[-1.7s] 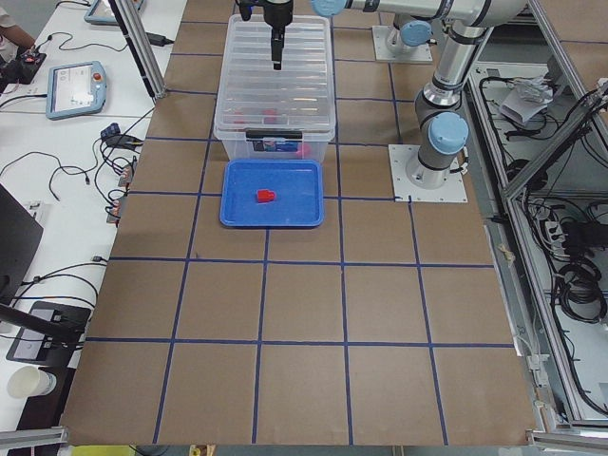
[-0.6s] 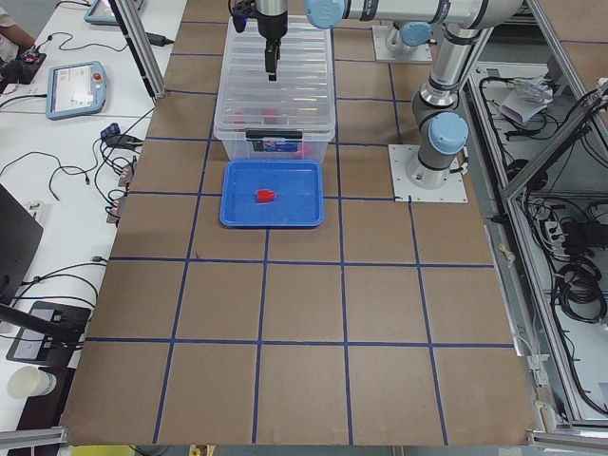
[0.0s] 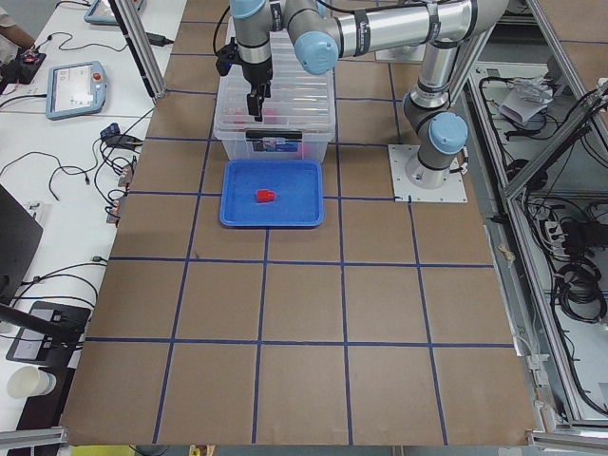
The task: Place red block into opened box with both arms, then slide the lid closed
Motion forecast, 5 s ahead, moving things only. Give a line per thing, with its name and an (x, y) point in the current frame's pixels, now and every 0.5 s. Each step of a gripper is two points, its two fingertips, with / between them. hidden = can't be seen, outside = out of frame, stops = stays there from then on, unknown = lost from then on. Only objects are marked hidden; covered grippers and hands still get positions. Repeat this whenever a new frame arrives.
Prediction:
red block: (265, 196) (265, 196) (265, 196) (265, 196) (264, 196) (260, 196) (256, 180) (252, 144) (247, 109) (253, 113) (260, 116)
clear ribbed plastic lid: (276, 72) (276, 72) (276, 72) (276, 72) (276, 71) (276, 68) (277, 61) (277, 50) (277, 39) (278, 36) (278, 33)
robot's left gripper: (259, 123)/(267, 101) (252, 170)/(260, 147) (255, 194)/(263, 173) (260, 202)/(266, 181) (268, 209)/(269, 188) (267, 205)/(267, 197) (257, 200)/(258, 192) (253, 171)/(254, 163) (249, 117)/(251, 109) (259, 114)/(260, 107) (264, 124)/(265, 117)
robot's right gripper: outside (274, 10)/outside (273, 17)/(275, 4) (274, 20)/(276, 8) (275, 23)/(277, 11) (273, 21)/(275, 9) (273, 12)/outside (272, 5)/outside outside stops

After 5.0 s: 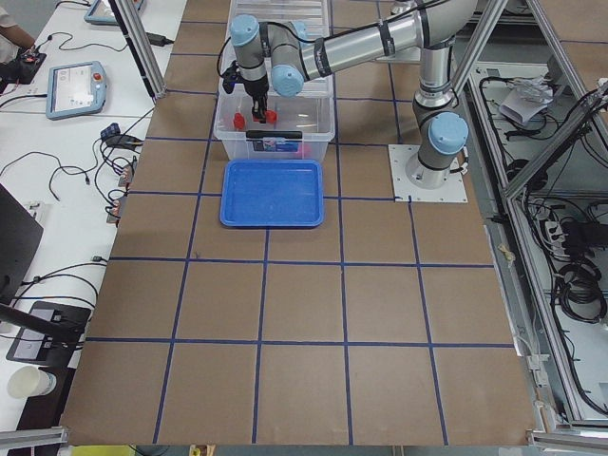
red block: (259, 116) (262, 122) (263, 127) (264, 130) (264, 134) (267, 141) stops
robot's left gripper: (264, 123)/(265, 116) (266, 130)/(267, 123) (267, 133)/(268, 126) (267, 134)/(268, 127) (266, 136)/(267, 128) (268, 137)/(269, 130) (268, 140)/(269, 129) (258, 128)/(260, 109) (260, 107)/(262, 88) (268, 81)/(270, 61) (277, 70)/(279, 51)

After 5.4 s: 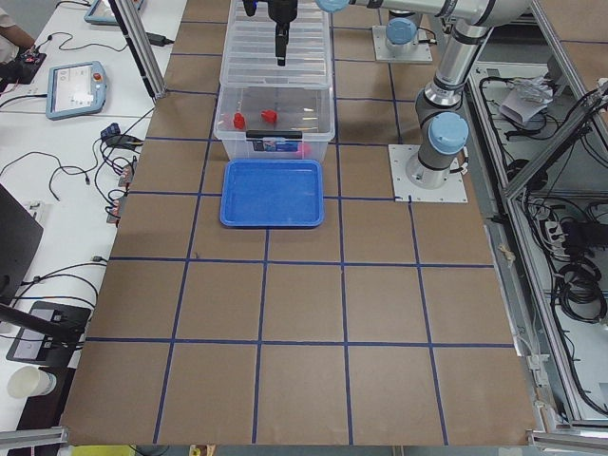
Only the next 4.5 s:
clear ribbed plastic lid: (278, 33) (278, 33) (278, 38) (277, 44) (277, 55) (277, 67) (276, 71) stops
robot's right gripper: outside outside outside (284, 0)/outside (282, 11)/outside (282, 16)/(288, 3) (283, 19)/(287, 5) (278, 10)/outside outside outside

